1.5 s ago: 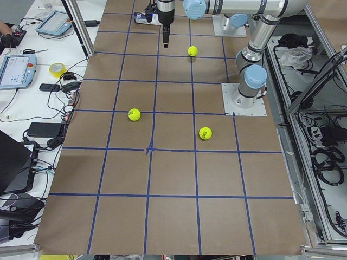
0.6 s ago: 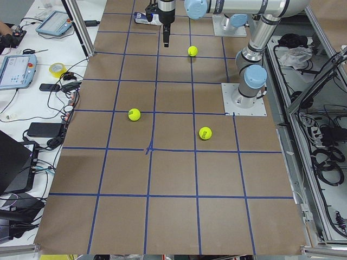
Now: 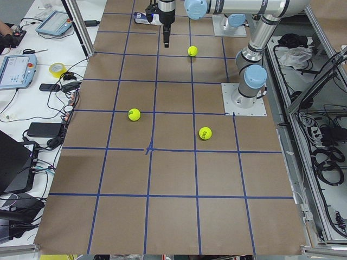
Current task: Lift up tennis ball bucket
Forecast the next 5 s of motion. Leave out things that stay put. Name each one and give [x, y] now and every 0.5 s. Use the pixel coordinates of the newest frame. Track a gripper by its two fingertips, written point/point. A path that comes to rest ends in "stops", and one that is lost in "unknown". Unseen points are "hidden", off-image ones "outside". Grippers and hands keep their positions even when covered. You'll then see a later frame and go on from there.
white and blue tennis ball can: [149, 19] [149, 19] [149, 19] [149, 19] [149, 19] [149, 19] [148, 18] [146, 16] [146, 20] [145, 24] [145, 33]
robot's left gripper: [167, 48]/[167, 37] [167, 48]/[167, 37] [166, 48]/[167, 37] [166, 48]/[167, 37] [166, 48]/[166, 37] [166, 48]/[166, 37] [165, 48]/[166, 37] [164, 48]/[165, 37] [164, 49]/[165, 38] [163, 51]/[164, 40] [161, 58]/[161, 46]
robot's right gripper: outside outside [146, 14]/[148, 8] [147, 20]/[148, 14] [147, 24]/[149, 18] [148, 23]/[149, 19] [147, 20]/[147, 17] [145, 19]/[145, 16] [146, 23]/[145, 20] [148, 28]/[146, 26] [150, 35]/[146, 33]

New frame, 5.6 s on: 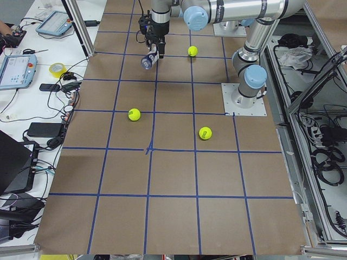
robot's left gripper: [161, 59]/[160, 47] [161, 59]/[160, 47] [161, 59]/[160, 47] [158, 61]/[157, 49] [151, 62]/[153, 48] [145, 66]/[148, 53] [145, 69]/[147, 56] [147, 71]/[148, 57] stops
robot's right gripper: [156, 55]/[150, 53] [158, 61]/[151, 59] [160, 58]/[150, 55] [158, 39]/[146, 35] [155, 13]/[144, 8] outside outside outside stops

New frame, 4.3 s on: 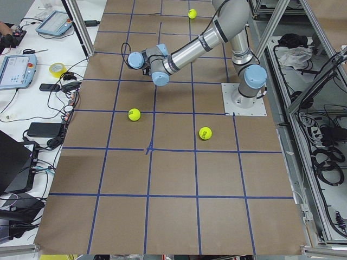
white and blue tennis ball can: hidden hidden hidden hidden hidden [145, 57] [142, 57] [138, 57] stops
robot's left gripper: [149, 71]/[149, 57] [149, 70]/[149, 58] [150, 70]/[150, 57] [150, 68]/[150, 60] [149, 63]/[149, 63] [145, 55]/[145, 55] [141, 50]/[141, 50] [137, 47]/[137, 47] [133, 48]/[133, 48] [134, 49]/[134, 49] [134, 52]/[134, 47]

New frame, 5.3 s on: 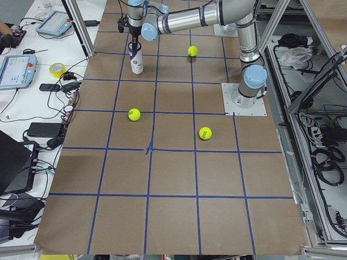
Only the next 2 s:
robot's left gripper: [135, 53]/[135, 44] [137, 48]/[137, 37] [142, 36]/[143, 25] [148, 41]/[149, 30] [155, 48]/[156, 37]

